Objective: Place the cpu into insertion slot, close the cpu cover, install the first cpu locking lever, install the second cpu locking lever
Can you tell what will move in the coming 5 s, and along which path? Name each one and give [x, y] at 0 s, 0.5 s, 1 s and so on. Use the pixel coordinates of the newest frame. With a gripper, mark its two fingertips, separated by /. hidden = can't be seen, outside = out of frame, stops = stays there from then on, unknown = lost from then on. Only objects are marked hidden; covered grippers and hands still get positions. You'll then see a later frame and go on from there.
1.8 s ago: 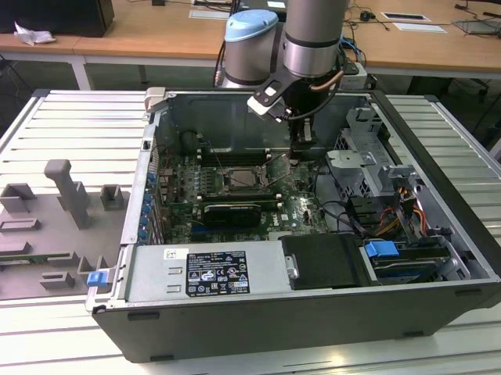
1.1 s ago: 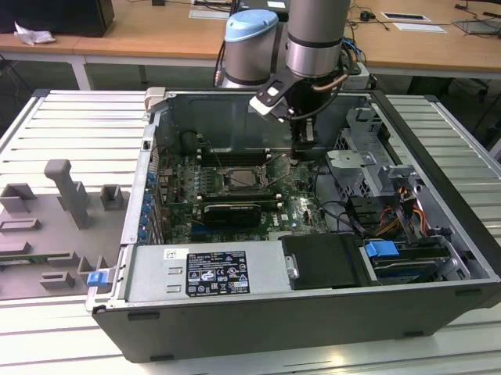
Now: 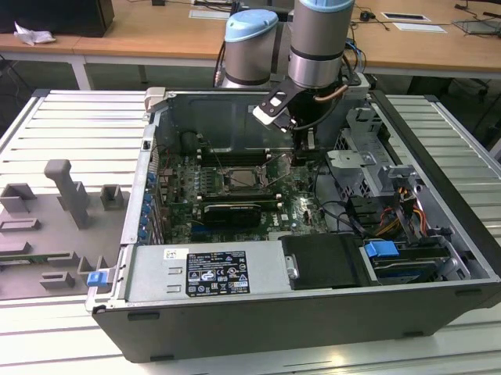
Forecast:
gripper: [299, 167]/[299, 167] [298, 168]/[298, 168] [297, 168]/[297, 168] [296, 168]/[296, 168] [296, 168]/[296, 168] [294, 168]/[294, 168] [293, 168]/[293, 168] [292, 168]/[292, 168] [290, 168]/[290, 168] [288, 168]/[288, 168] [286, 168]/[286, 168]

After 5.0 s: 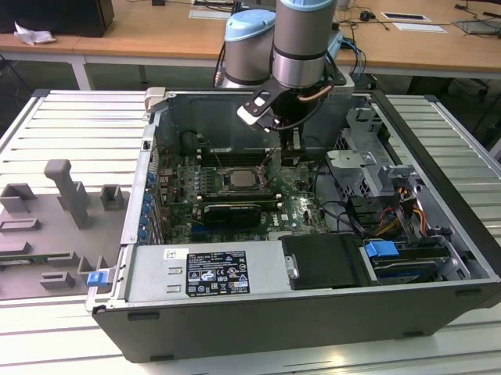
metal CPU socket cover: [269, 166] [269, 166] [269, 166] [268, 166] [266, 166] [264, 165] [261, 165] [251, 174] [244, 179] stops
gripper: [286, 168]/[286, 168] [285, 168]/[285, 168] [285, 168]/[285, 168] [284, 168]/[284, 168] [281, 168]/[281, 168] [277, 168]/[277, 168] [274, 168]/[274, 168] [271, 168]/[271, 168] [269, 168]/[269, 168] [268, 168]/[268, 168] [265, 169]/[265, 168]

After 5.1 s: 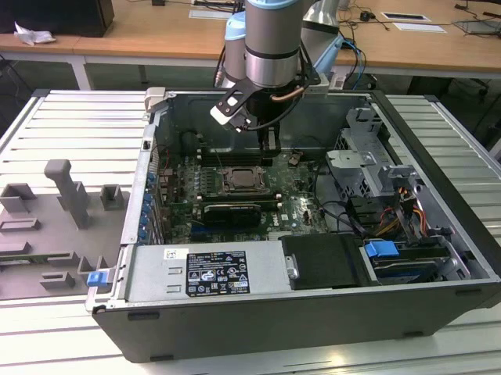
gripper: [264, 169]/[264, 168] [258, 169]/[258, 169] [255, 169]/[255, 169] [252, 169]/[252, 169] [252, 169]/[252, 169] [252, 169]/[252, 169] [252, 169]/[252, 168] [252, 168]/[252, 168] [252, 167]/[252, 166] [252, 164]/[252, 163] [252, 161]/[252, 161]

